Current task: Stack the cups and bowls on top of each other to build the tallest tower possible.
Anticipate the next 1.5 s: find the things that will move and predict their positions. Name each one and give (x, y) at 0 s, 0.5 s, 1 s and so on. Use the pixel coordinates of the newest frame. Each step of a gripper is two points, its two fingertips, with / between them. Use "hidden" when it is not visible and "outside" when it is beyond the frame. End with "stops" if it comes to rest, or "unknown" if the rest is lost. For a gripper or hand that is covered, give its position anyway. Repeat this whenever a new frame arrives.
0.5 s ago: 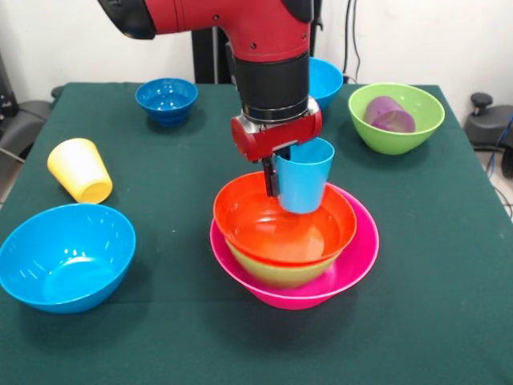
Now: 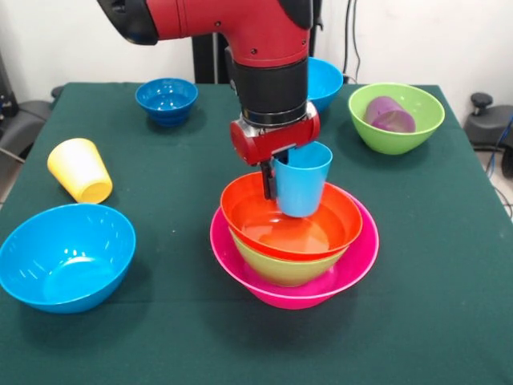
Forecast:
light blue cup: (302, 179) (289, 184) (289, 191) (289, 194)
gripper: (282, 195)/(282, 195) (269, 201)/(269, 201) (269, 208)/(269, 208) (280, 210)/(263, 216)

